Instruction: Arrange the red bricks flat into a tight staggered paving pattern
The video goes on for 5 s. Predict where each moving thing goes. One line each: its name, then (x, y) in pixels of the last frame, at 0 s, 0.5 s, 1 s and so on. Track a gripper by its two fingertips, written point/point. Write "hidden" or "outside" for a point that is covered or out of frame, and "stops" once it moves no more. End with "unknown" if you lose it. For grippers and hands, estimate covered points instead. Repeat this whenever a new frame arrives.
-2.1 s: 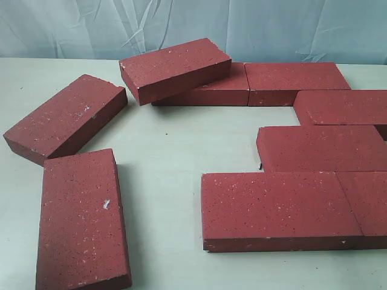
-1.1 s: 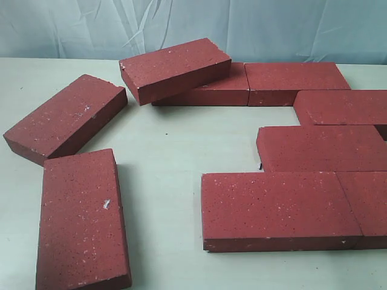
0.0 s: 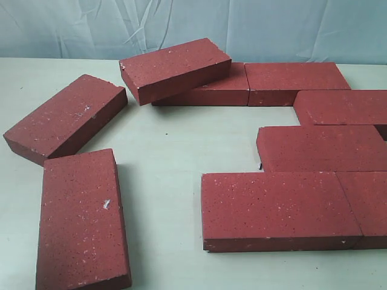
robot's right gripper: outside outside outside outside outside outside (384, 127)/(384, 127) (301, 167)/(301, 167) (239, 184)/(239, 184) (202, 226)/(202, 226) (166, 208)/(166, 208)

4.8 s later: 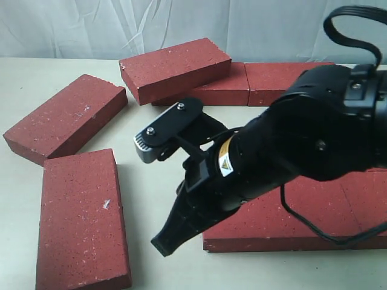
red brick with white chip: (83, 222) (83, 222) (83, 222) (83, 222) (87, 219) (113, 197) (145, 169) stops
robot's right gripper: (179, 214)/(179, 214) (133, 201)/(133, 201) (90, 186)/(90, 186) (78, 198)/(78, 198) (78, 199)/(78, 199) (116, 170)/(116, 170) (142, 131)/(142, 131) (178, 133)/(178, 133) (201, 181)/(201, 181) (200, 197)/(200, 197) (180, 199)/(180, 199)

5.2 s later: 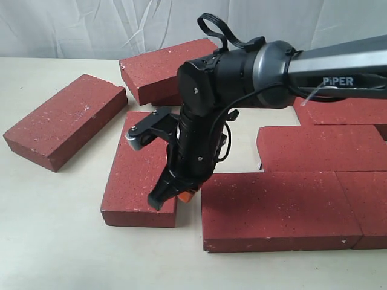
red brick with white chip: (145, 169) (134, 170) (121, 164) (118, 159) stops
robot's right gripper: (179, 200)/(179, 200) (162, 213)/(162, 213) (108, 213)/(108, 213) (94, 198)/(94, 198) (145, 153)/(145, 153) (169, 132)/(169, 132) (167, 127)/(167, 127) (167, 127)/(167, 127) (168, 117)/(168, 117) (167, 123)/(167, 123) (167, 123)/(167, 123)

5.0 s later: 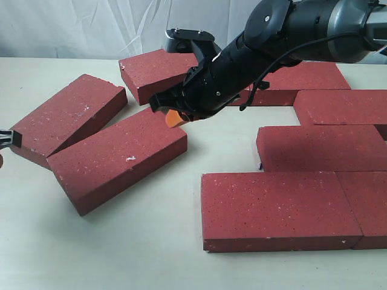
red brick with white chip: (118, 159) (118, 159) (121, 157) (128, 151) (131, 148) (132, 148) (139, 146) (150, 143) (162, 141) (166, 140) (165, 136)
red brick: (67, 121) (67, 121) (67, 121) (67, 121) (67, 121) (67, 121) (66, 119) (66, 117) (66, 114) stops
robot's left gripper: outside (39, 185)/(40, 185) (55, 190)/(56, 190) (65, 166)/(65, 166) (66, 163)/(66, 162) (63, 170)/(63, 170) (79, 154)/(80, 154) (88, 146)/(89, 145) (105, 146)/(105, 146) (90, 155)/(91, 155) (98, 142)/(99, 142)
robot's right gripper: (167, 123)/(167, 123) (166, 118)/(166, 118) (176, 108)/(176, 108) (185, 113)/(185, 113) (185, 109)/(185, 109) (195, 105)/(195, 105) (201, 105)/(201, 105) (201, 105)/(201, 105) (205, 113)/(205, 113) (185, 143)/(185, 143) (175, 156)/(175, 156)

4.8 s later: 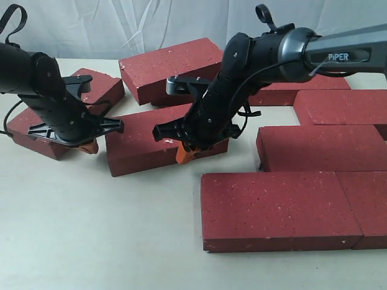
red brick with white chip: (166, 140) (163, 132) (161, 128) (171, 124) (181, 120) (184, 120) (186, 120) (191, 121) (196, 121) (200, 121) (200, 121)
robot's left gripper: (96, 151)/(96, 151) (99, 139)/(100, 139) (103, 142)/(103, 142) (112, 137)/(112, 137) (125, 129)/(125, 129) (119, 134)/(119, 134) (124, 124)/(125, 124) (140, 121)/(141, 121) (123, 117)/(123, 117) (116, 128)/(116, 128) (116, 127)/(116, 127)
robot's right gripper: (177, 162)/(177, 162) (174, 147)/(174, 147) (170, 141)/(170, 141) (173, 115)/(173, 115) (193, 97)/(193, 97) (195, 101)/(195, 101) (196, 104)/(196, 104) (198, 105)/(198, 105) (205, 123)/(205, 123) (183, 142)/(183, 142) (178, 129)/(178, 129)

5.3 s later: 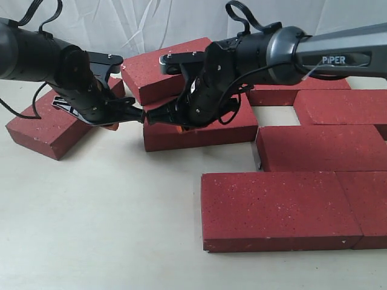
red brick with white chip: (200, 121) (200, 121) (198, 120) (197, 117) (197, 117) (197, 117) (197, 117) (199, 117) (207, 117) (220, 117) (229, 115)
red brick: (66, 113) (66, 113) (66, 113) (66, 113) (66, 113) (66, 113) (68, 109) (71, 102) (64, 102) (59, 105) (59, 105)
robot's left gripper: (116, 127)/(116, 127) (108, 122)/(108, 122) (104, 121)/(105, 121) (105, 118)/(105, 118) (106, 112)/(106, 112) (118, 109)/(118, 109) (129, 128)/(130, 128) (141, 129)/(141, 129) (152, 132)/(152, 132) (158, 130)/(158, 130) (183, 120)/(183, 120)
robot's right gripper: (180, 131)/(180, 131) (186, 148)/(186, 148) (182, 145)/(182, 145) (178, 137)/(178, 137) (192, 135)/(192, 135) (201, 137)/(201, 137) (255, 111)/(255, 111) (276, 109)/(276, 109) (270, 108)/(270, 108) (269, 108)/(269, 108) (263, 107)/(263, 107)

